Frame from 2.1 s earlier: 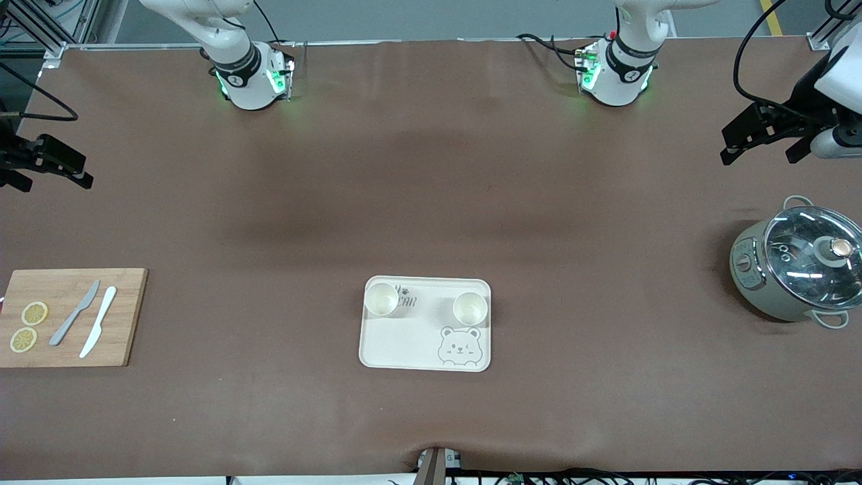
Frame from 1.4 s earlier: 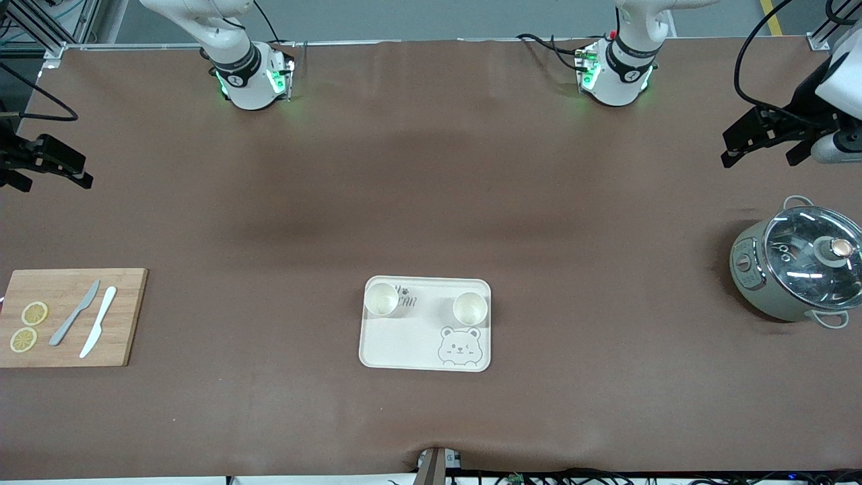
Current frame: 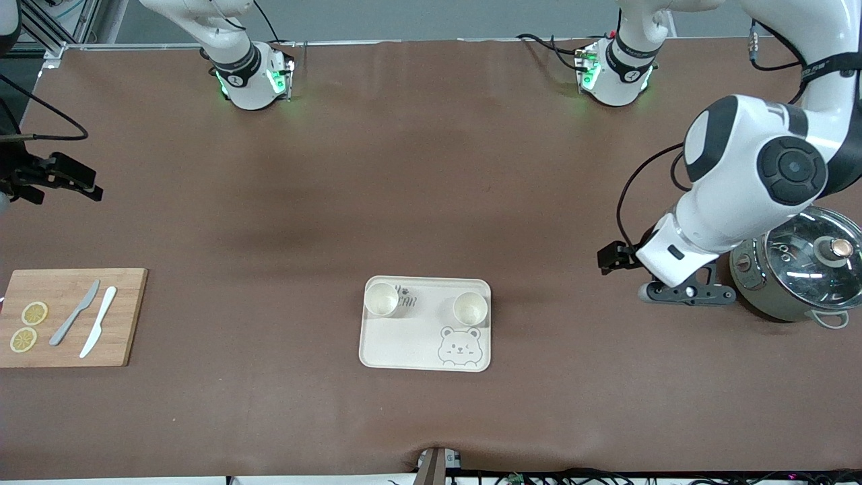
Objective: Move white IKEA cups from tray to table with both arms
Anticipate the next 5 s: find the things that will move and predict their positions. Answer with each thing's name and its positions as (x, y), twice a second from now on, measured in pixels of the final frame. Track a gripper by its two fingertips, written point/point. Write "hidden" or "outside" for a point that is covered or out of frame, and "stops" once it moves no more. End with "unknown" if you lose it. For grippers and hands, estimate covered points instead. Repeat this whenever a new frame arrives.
white cup: (381, 299) (381, 299) (381, 299) (381, 299) (381, 299) (381, 299) (381, 299) (380, 298) (376, 297) (372, 296) (335, 288)
white cup: (470, 309) (470, 309) (470, 309) (470, 309) (470, 309) (470, 309) (470, 309) (485, 307) (517, 305) (549, 302) (577, 295)
robot's left gripper: (605, 270)/(653, 273) (548, 293)/(591, 297) (482, 293)/(520, 294) (463, 288)/(499, 288) (467, 290)/(499, 289) (469, 296)/(500, 295) (471, 304)/(496, 303) (484, 307)/(485, 307) (490, 311)/(491, 311) (546, 309)/(547, 309) (593, 293)/(594, 292)
robot's right gripper: (44, 199)/(99, 196) (66, 213)/(117, 209) (95, 228)/(141, 224) (140, 246)/(183, 247) (204, 263)/(244, 269) (255, 273)/(293, 285) (299, 279)/(333, 294) (343, 280)/(376, 293) (359, 286)/(378, 293) (370, 292)/(371, 293) (322, 285)/(323, 285)

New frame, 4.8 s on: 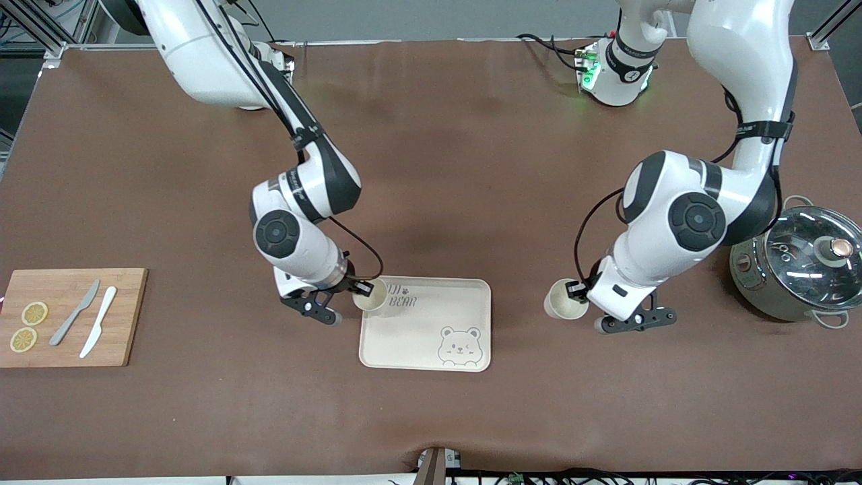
white cup: (370, 295) (296, 281) (222, 267) (182, 257) (186, 255) stops
white cup: (566, 300) (590, 288) (615, 276) (630, 270) stops
robot's left gripper: (580, 300)/(581, 300) (608, 287)/(609, 287) (635, 273)/(636, 273) (652, 268)/(653, 267) (656, 268)/(657, 268) (649, 272)/(650, 272) (643, 276)/(653, 275) (638, 280)/(674, 278) (669, 277)/(712, 274) (688, 275)/(735, 272) (702, 269)/(754, 266)
robot's right gripper: (358, 290)/(359, 290) (267, 281)/(267, 282) (179, 265)/(180, 265) (160, 251)/(161, 252) (169, 247)/(169, 247) (167, 247)/(177, 247) (128, 255)/(162, 255) (95, 272)/(138, 265) (66, 229)/(114, 228) (25, 174)/(83, 175) (41, 188)/(97, 183)

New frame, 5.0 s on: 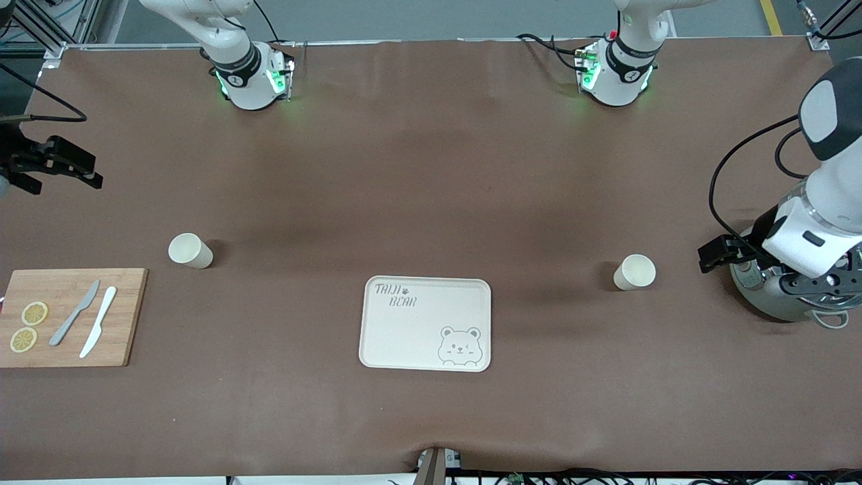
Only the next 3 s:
robot's left gripper: (704, 268)/(756, 265) (717, 262)/(772, 259) (736, 242)/(793, 237) (757, 198)/(819, 193) (746, 175)/(807, 172) (735, 160)/(795, 156) (735, 156)/(792, 152)
robot's right gripper: (42, 189)/(98, 183) (37, 185)/(94, 180) (24, 173)/(83, 170) stops

